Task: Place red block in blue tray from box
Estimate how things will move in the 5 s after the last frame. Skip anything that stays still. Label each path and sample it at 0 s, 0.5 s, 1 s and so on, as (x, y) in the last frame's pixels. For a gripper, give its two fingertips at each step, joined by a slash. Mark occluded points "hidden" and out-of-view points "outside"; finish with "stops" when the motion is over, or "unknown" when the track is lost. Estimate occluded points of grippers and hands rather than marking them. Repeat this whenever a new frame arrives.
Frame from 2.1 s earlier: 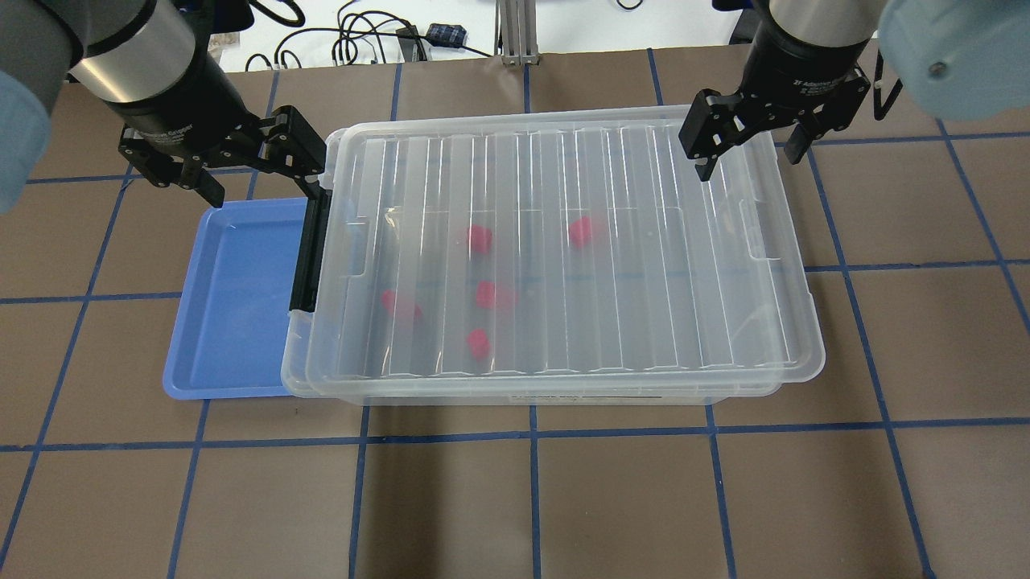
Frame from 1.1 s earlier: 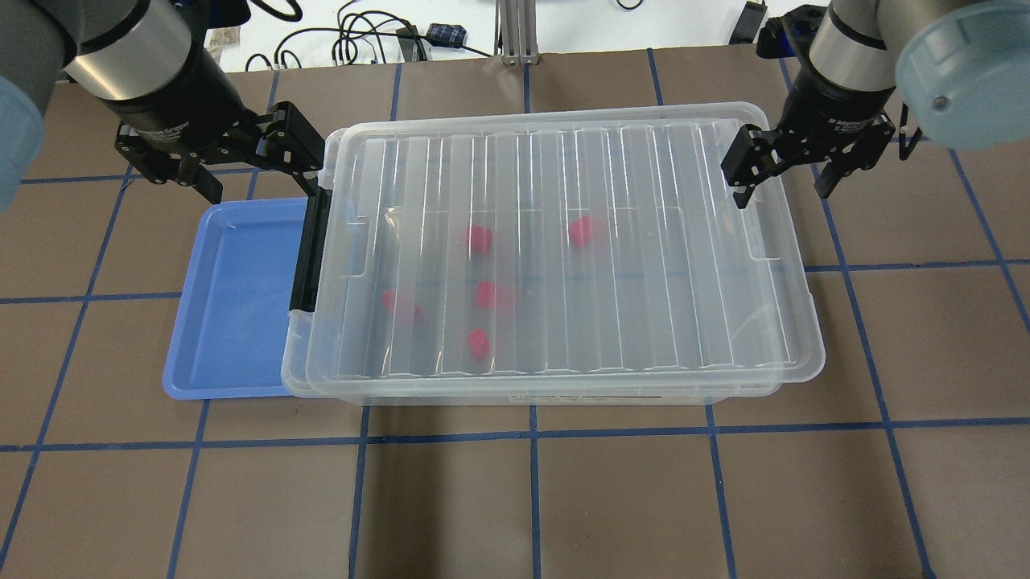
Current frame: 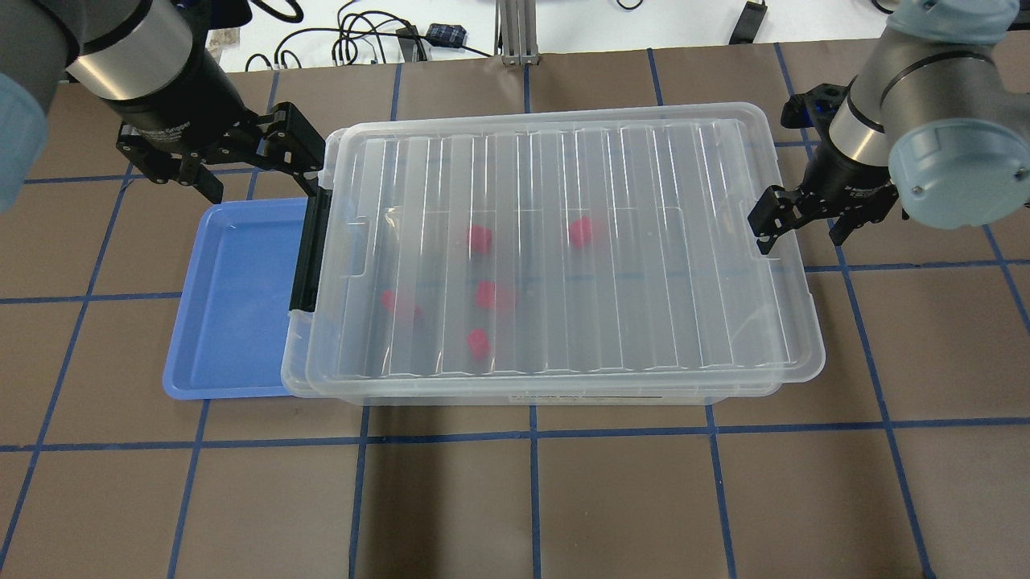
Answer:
clear plastic box lid: (558, 246) (573, 246) (601, 246) (625, 246) (643, 246) (661, 247) (679, 249) (689, 247) (696, 247) (701, 248) (705, 248)
robot's left gripper: (225, 196)/(312, 188) (220, 189)/(305, 182) (223, 189)/(308, 187) (246, 189)/(312, 220) (279, 210)/(306, 266) (301, 206)/(309, 265) (338, 206)/(337, 265) (378, 227)/(369, 282) (390, 243)/(381, 295) (395, 253)/(387, 303) (398, 265)/(389, 314)
robot's right gripper: (763, 249)/(830, 241) (783, 245)/(850, 237) (815, 246)/(881, 236) (839, 249)/(904, 237) (857, 249)/(921, 236) (867, 249)/(932, 235) (890, 251)/(954, 235) (904, 242)/(969, 225) (906, 241)/(970, 221) (914, 243)/(976, 221) (918, 239)/(981, 218)

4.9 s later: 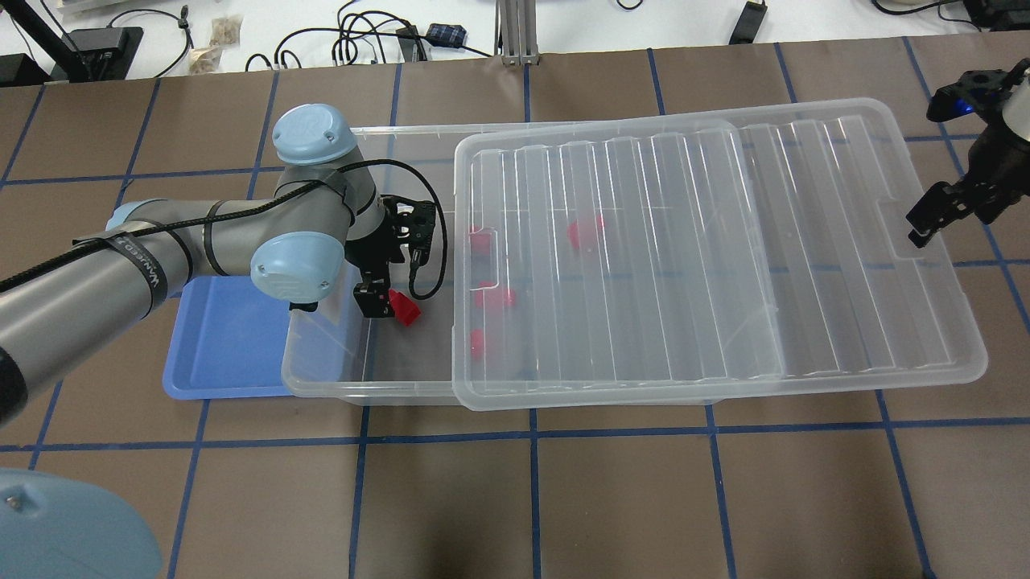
clear plastic box lid: (705, 248) (708, 249) (715, 249) (720, 249) stops
red block: (401, 306) (401, 306) (401, 309) (402, 300) (402, 290) (391, 238) (332, 192) (240, 186) (216, 257) (228, 282) (247, 297)
robot's left gripper: (398, 264)/(389, 313) (402, 271)/(393, 320) (407, 283)/(398, 331) (409, 291)/(403, 326) (406, 289)/(404, 304) (403, 239)/(401, 255) (340, 189)/(341, 206) (243, 186)/(247, 202) (215, 260)/(224, 271) (237, 292)/(252, 294) (247, 298)/(265, 296)
robot's right gripper: (917, 241)/(980, 219) (921, 234)/(985, 214) (929, 236)/(994, 217) (932, 238)/(997, 219) (941, 239)/(1007, 222) (941, 240)/(1008, 223) (941, 239)/(1008, 223) (937, 239)/(1005, 225) (944, 218)/(1015, 205) (976, 222)/outside (972, 246)/outside

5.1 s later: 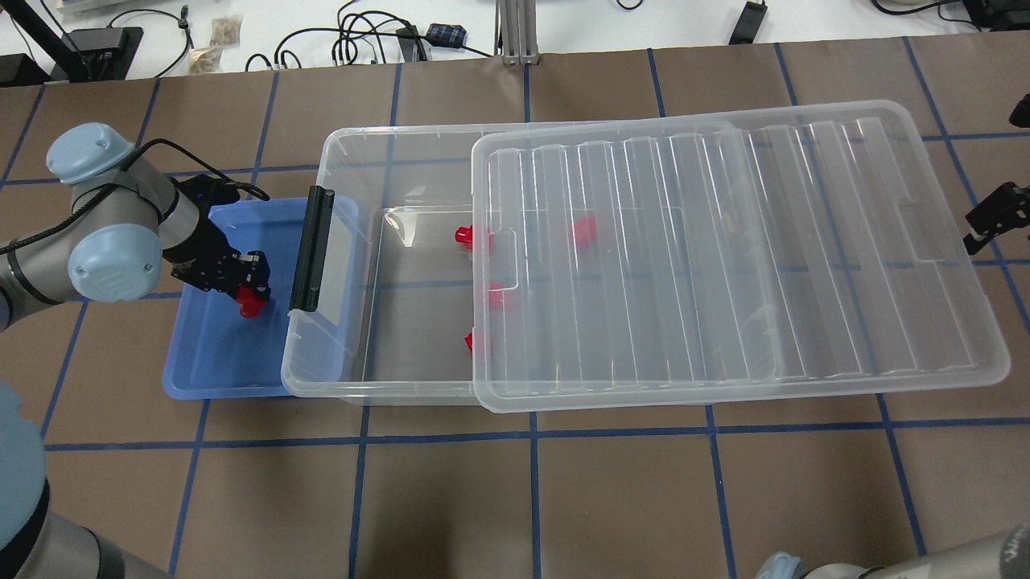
clear plastic box lid: (726, 249) (711, 253) (690, 253) (677, 253) (659, 251) (642, 251) (626, 255) (616, 258) (601, 259) (584, 260) (567, 260)
robot's left gripper: (246, 297)/(266, 296) (212, 270)/(264, 266) (202, 228)/(265, 217) (256, 188)/(330, 172) (271, 190)/(350, 174) (267, 196)/(347, 180) (250, 201)/(333, 187) (246, 202)/(330, 188) stops
robot's right gripper: (969, 248)/outside (936, 247)/(997, 250) (914, 243)/(977, 250) (901, 237)/(965, 247) (889, 243)/(955, 255) (875, 246)/(940, 265) (860, 258)/(925, 281) (854, 266)/(918, 291) (845, 264)/(907, 292) (825, 256)/(886, 288) (801, 255)/(862, 287)

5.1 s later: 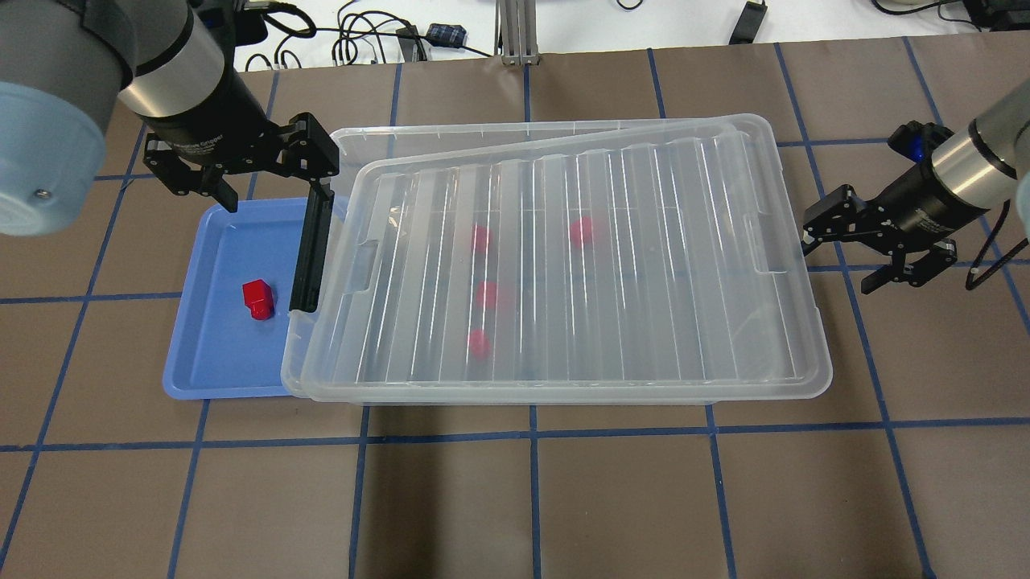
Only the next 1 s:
robot's right gripper: (799, 255)/(860, 287) (787, 251)/(847, 284) (811, 206)/(875, 235)

